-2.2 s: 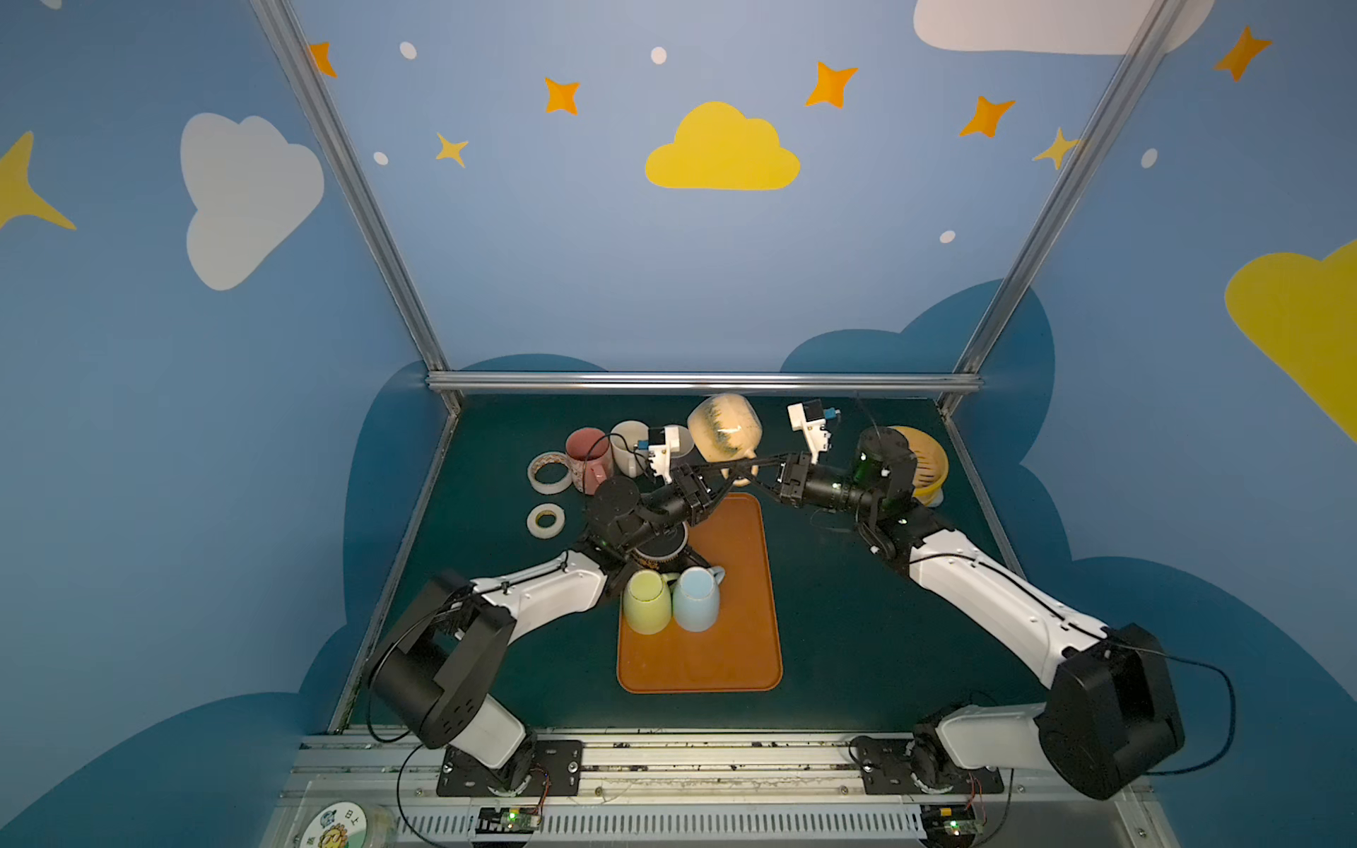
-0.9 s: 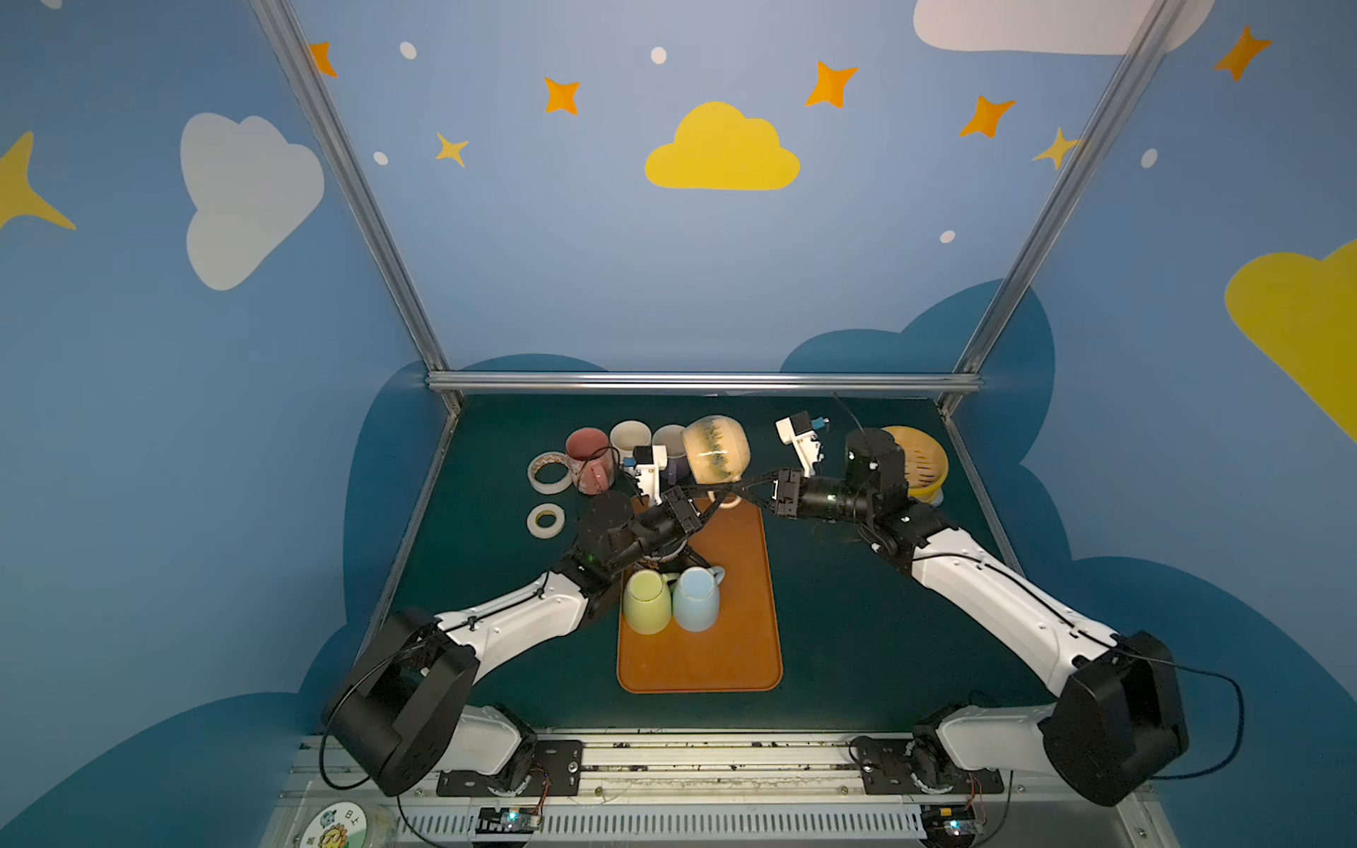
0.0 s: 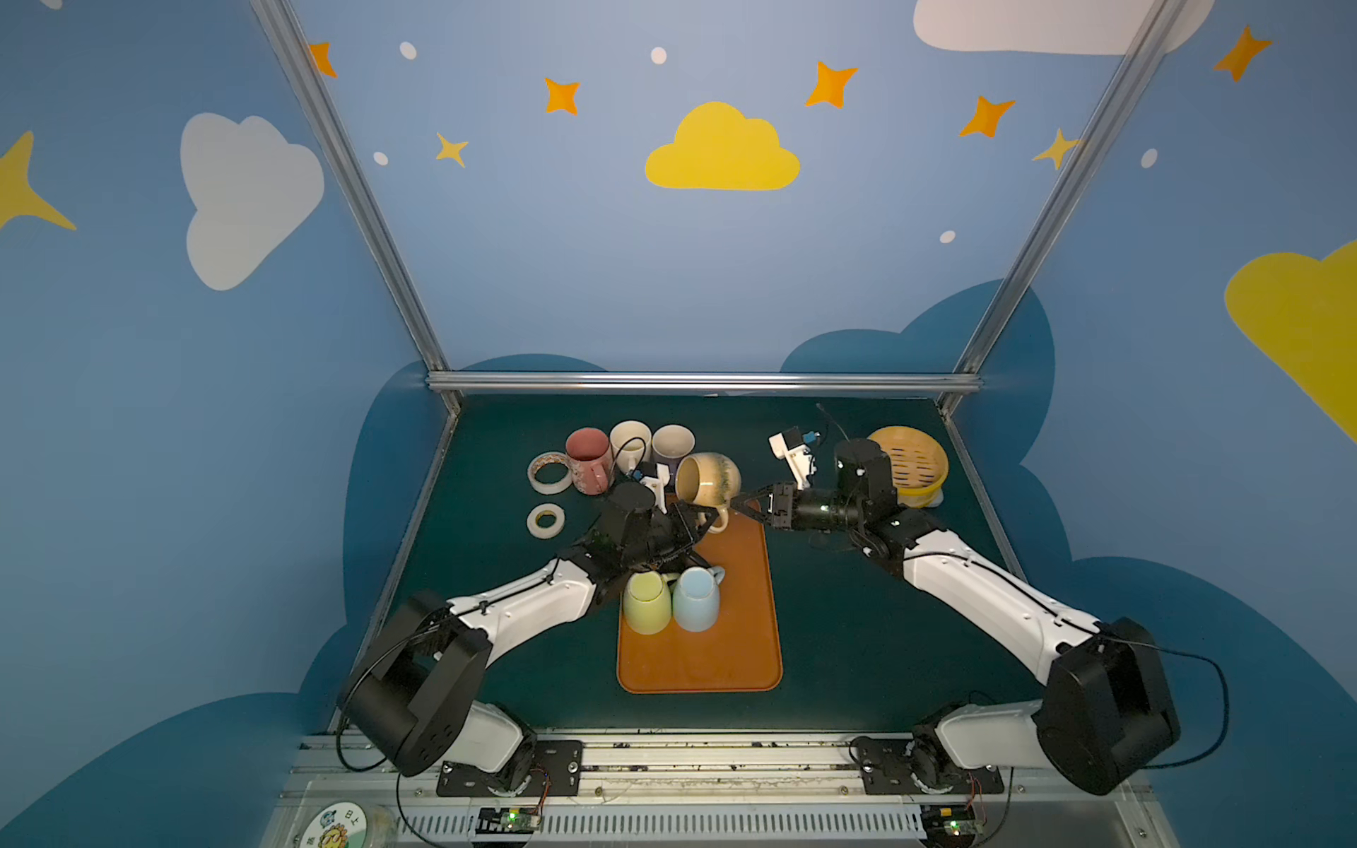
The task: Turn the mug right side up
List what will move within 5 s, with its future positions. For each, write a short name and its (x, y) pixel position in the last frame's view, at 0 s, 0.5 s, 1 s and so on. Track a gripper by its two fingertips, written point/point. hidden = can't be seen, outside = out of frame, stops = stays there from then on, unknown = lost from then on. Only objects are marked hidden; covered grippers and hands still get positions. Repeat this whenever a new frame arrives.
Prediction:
beige mug: (708, 483) (719, 462) (736, 447) (742, 442) (749, 455) (740, 455) (731, 452) stops
left gripper: (712, 511)/(717, 522) (719, 479)/(721, 490) (734, 458)/(734, 469) (742, 453)/(740, 464) (750, 466)/(745, 475) (751, 471)/(743, 478) (746, 471)/(738, 477) (736, 475)/(727, 477) (723, 479)/(714, 479) stops
right gripper: (734, 498)/(736, 511) (755, 498)/(757, 511) (780, 502)/(782, 515) (785, 499)/(786, 512) stops

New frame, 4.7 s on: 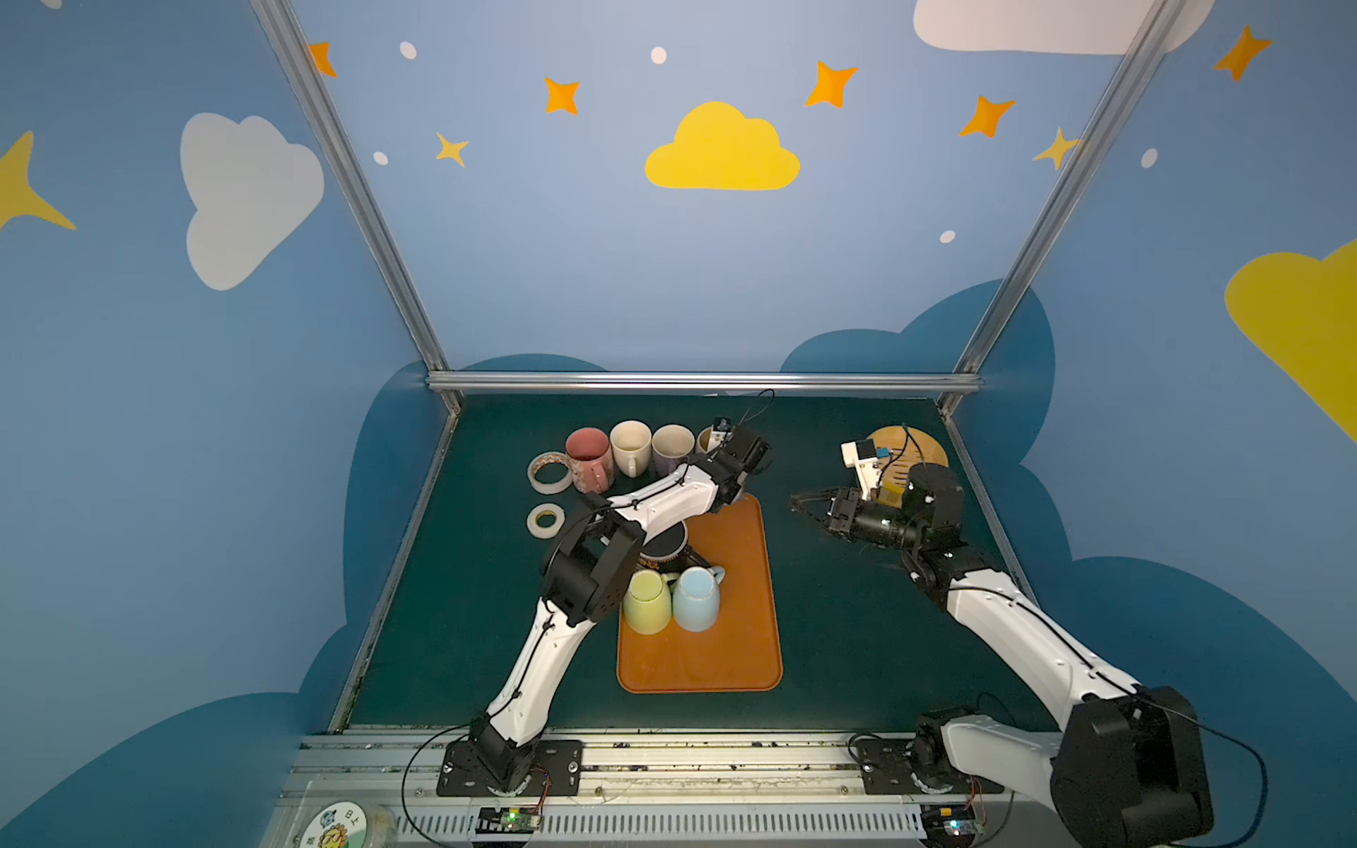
left gripper: (719, 479)/(710, 479) (722, 477)/(707, 476) (725, 475)/(704, 473) (729, 463)/(705, 457) (680, 502)/(664, 494) (646, 553)/(642, 540) (641, 574)/(638, 557) (637, 592)/(635, 573) (644, 594)/(641, 573) (651, 584)/(649, 562) (650, 575)/(649, 551)
right gripper: (791, 498)/(793, 509) (793, 498)/(794, 510) (795, 498)/(795, 511) (789, 519)/(791, 531) (757, 545)/(761, 554) (724, 545)/(731, 554) (720, 559)/(729, 566) (718, 574)/(729, 580) (729, 597)/(740, 606) (741, 607)/(752, 617) (732, 623)/(747, 634)

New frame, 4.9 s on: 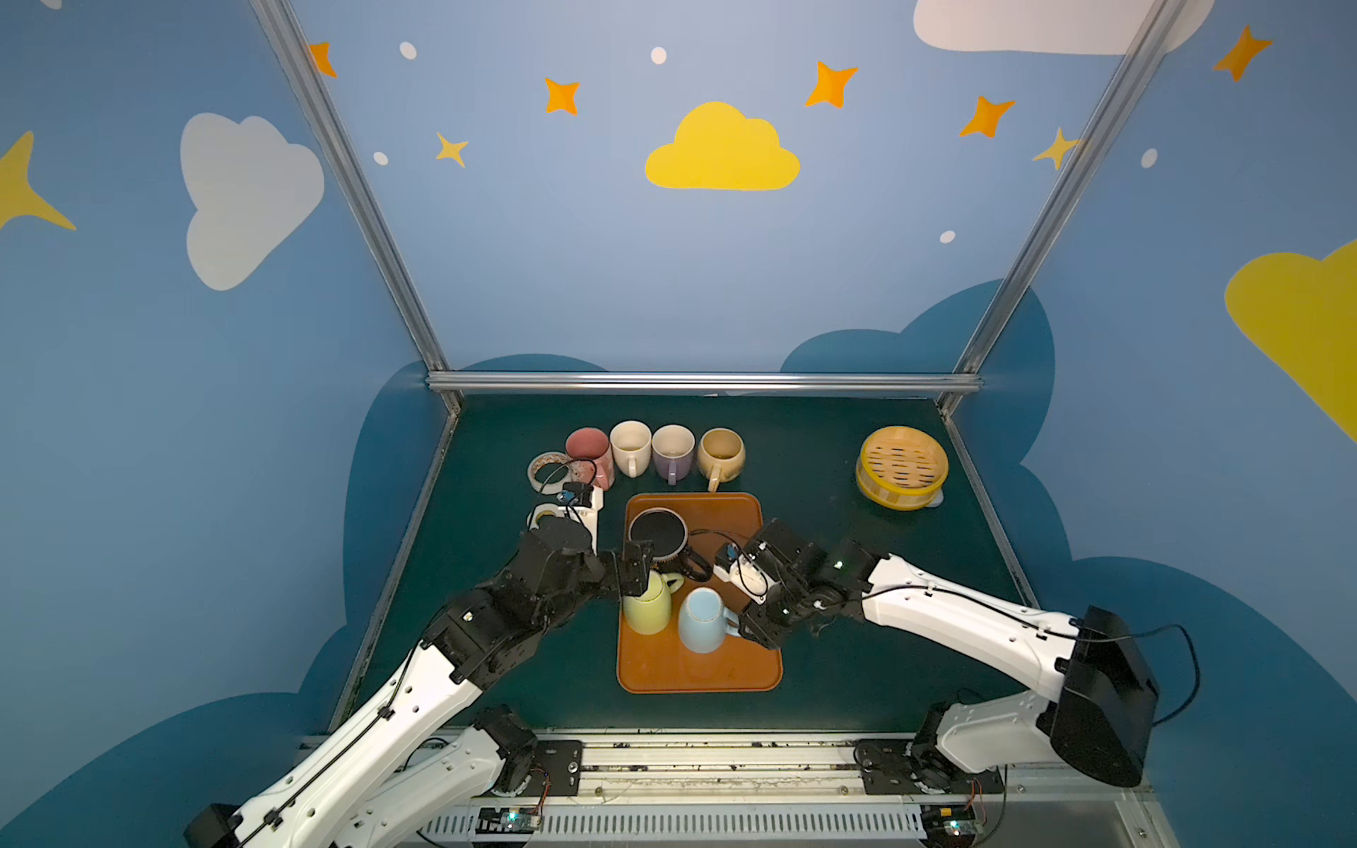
light blue mug: (704, 621) (702, 621) (698, 619) (708, 615) (721, 609) (745, 587) (785, 540) (791, 511) (788, 487) (782, 471) (777, 465)
left gripper: (651, 575)/(649, 551) (647, 578)/(647, 553) (643, 580)/(643, 555) (645, 578)/(645, 553) (649, 575)/(649, 549) (663, 566)/(663, 552) (692, 550)/(692, 566) (712, 535)/(710, 553) (729, 519)/(725, 533) (743, 512)/(739, 523) (752, 505)/(748, 515)
right gripper: (734, 623)/(749, 634) (719, 623)/(734, 634) (717, 623)/(732, 632) (729, 623)/(742, 632) (744, 623)/(755, 632) (763, 608)/(772, 617) (790, 571)/(793, 582) (790, 543)/(793, 554) (785, 517)/(787, 528) (777, 502)/(779, 511) (772, 495)/(773, 504)

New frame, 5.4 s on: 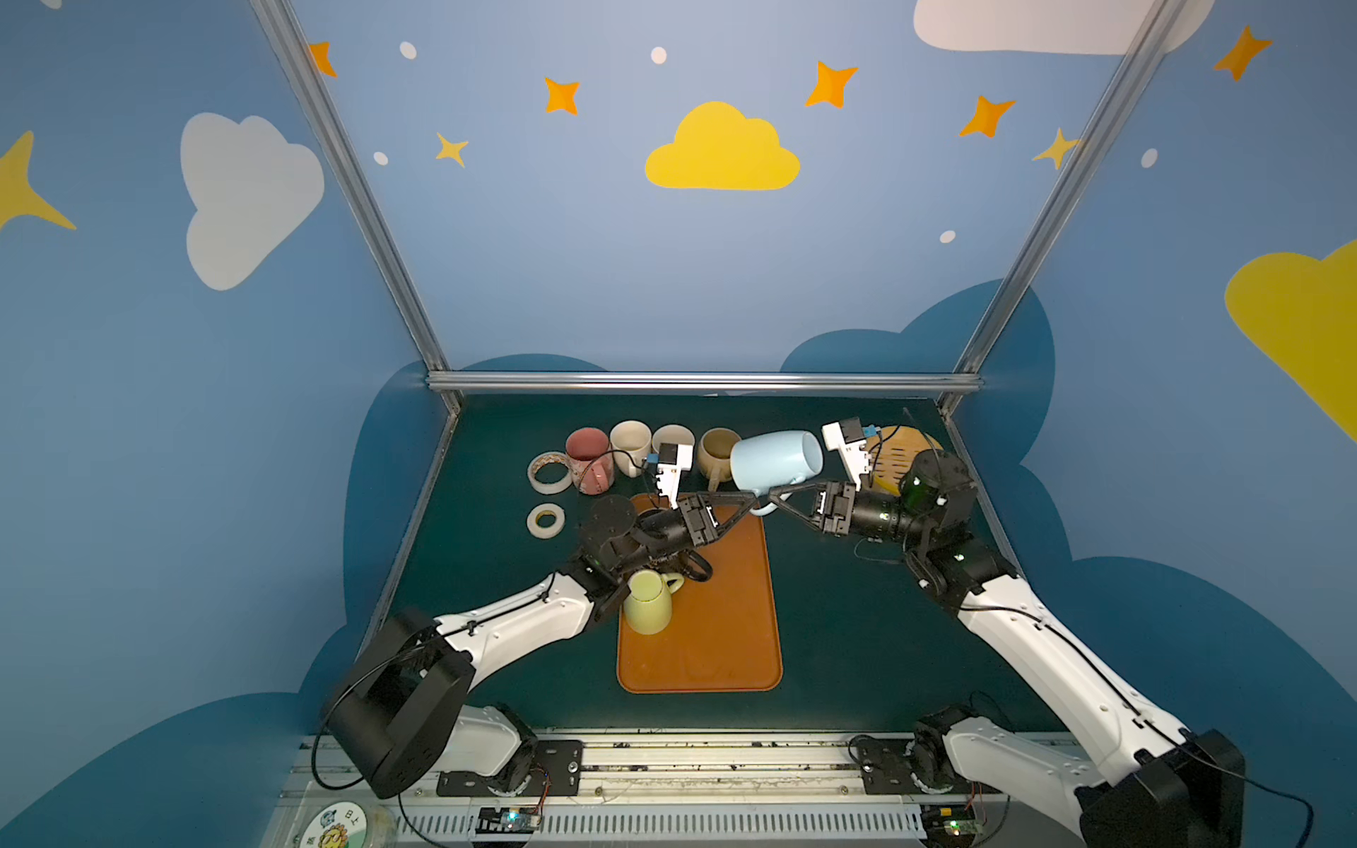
light blue mug: (776, 462) (782, 477) (787, 479) (788, 465) (791, 465) (794, 470) (794, 467) (790, 471) (785, 476) (775, 482) (758, 509)
left gripper: (757, 496)/(753, 507) (759, 494)/(755, 502) (725, 515)/(719, 530) (728, 511)/(712, 518) (740, 479)/(723, 474) (777, 496)/(762, 485) (790, 504)/(775, 492) (793, 495)/(779, 486) (786, 497)/(776, 491) (779, 506)/(770, 499) (764, 531)/(755, 525)

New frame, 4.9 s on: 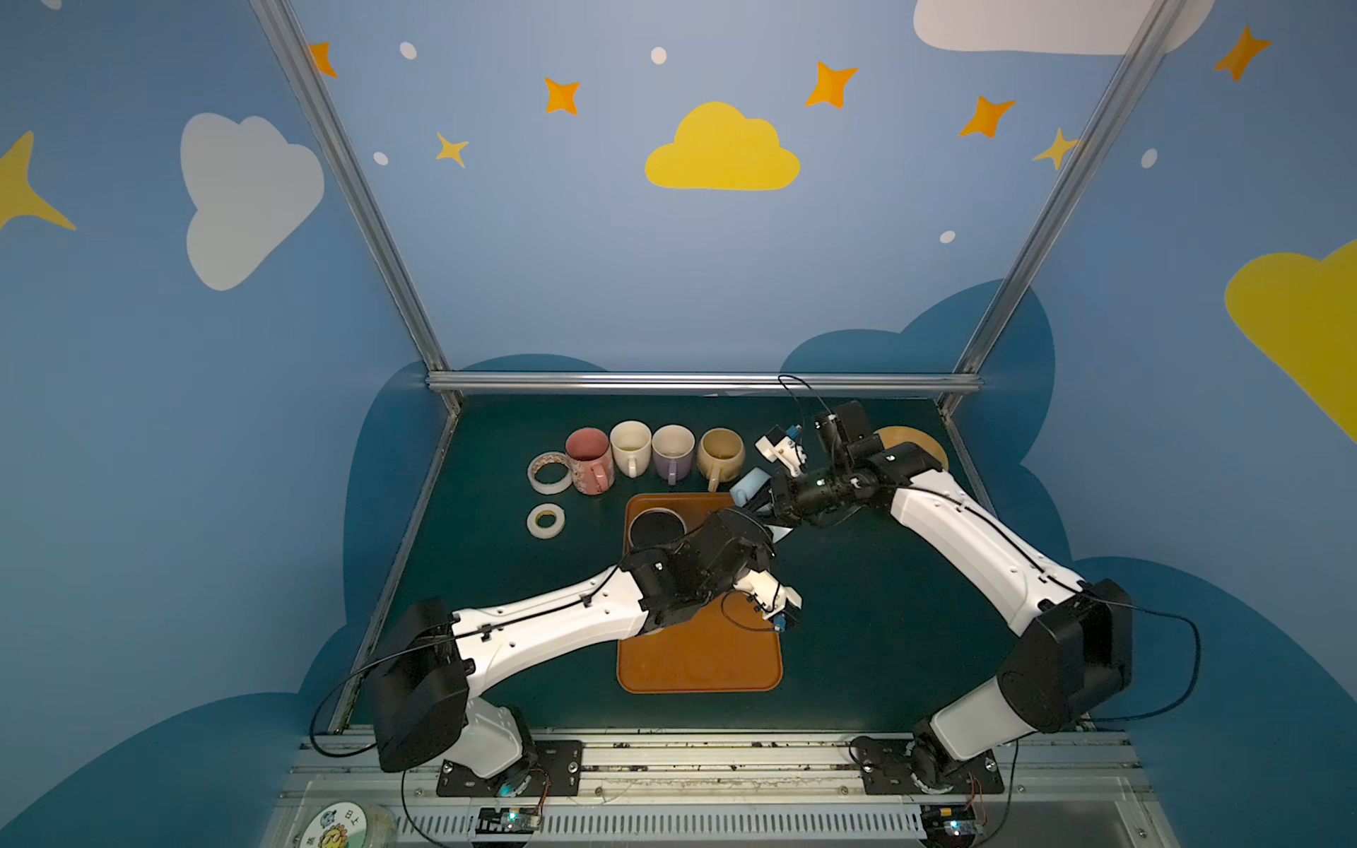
light blue mug: (759, 502) (752, 533) (754, 540) (766, 513) (778, 484) (791, 463) (797, 456) (778, 445) (774, 449) stops
left gripper: (765, 528)/(757, 522) (758, 545)/(749, 539) (754, 547)/(746, 540) (757, 524)/(750, 518) (764, 501)/(757, 495) (783, 485)/(774, 480) (799, 481)/(791, 477) (789, 471)/(780, 469) (784, 475)/(776, 473) (782, 481)/(773, 480) (779, 486)/(770, 486)
right gripper: (753, 502)/(763, 519) (749, 505)/(759, 519) (768, 504)/(776, 518) (822, 498)/(825, 513) (864, 498)/(864, 515) (877, 508)/(878, 525) (874, 513)/(876, 530) (869, 515)/(871, 534) (871, 519)/(876, 538) (878, 519)/(876, 537) (885, 519)/(876, 535)

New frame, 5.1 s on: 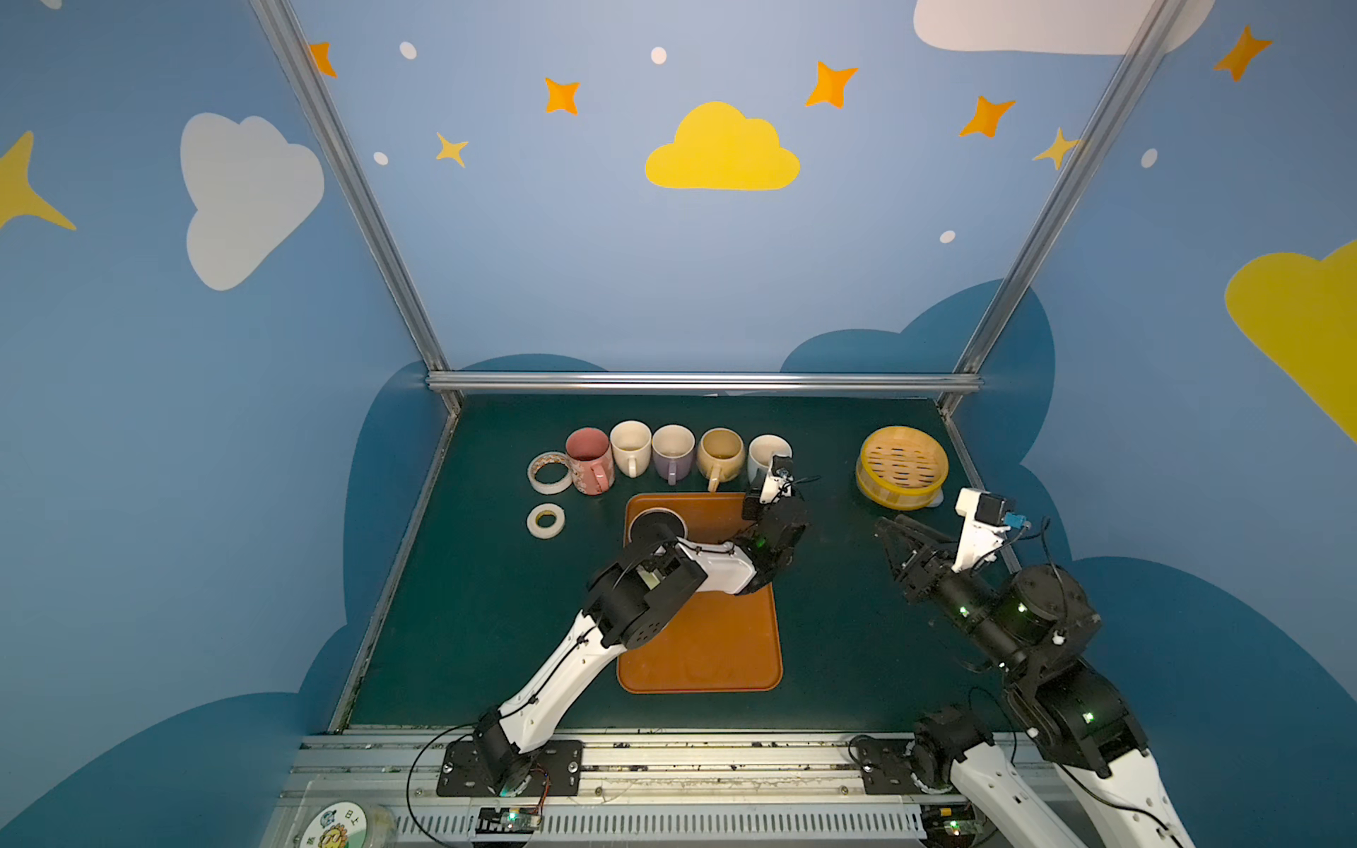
black mug: (662, 543) (662, 543) (662, 543) (662, 543) (662, 543) (662, 543) (662, 543) (662, 541) (668, 535) (684, 534) (722, 522)
left gripper: (778, 488)/(770, 488) (790, 481)/(755, 480) (797, 469)/(736, 466) (741, 465)/(687, 455) (649, 477)/(640, 449) (604, 543)/(602, 509) (581, 577)/(583, 538) (580, 582)/(581, 546) (578, 586)/(581, 550) (592, 589)/(595, 554) (625, 588)/(631, 559)
right gripper: (886, 519)/(876, 534) (886, 511)/(874, 526) (874, 502)/(867, 517) (824, 512)/(824, 528) (757, 547)/(770, 560) (712, 555)/(727, 570) (685, 560)/(702, 577) (685, 564)/(699, 576) (690, 567)/(701, 575) (708, 568)/(718, 576) (738, 554)/(749, 561)

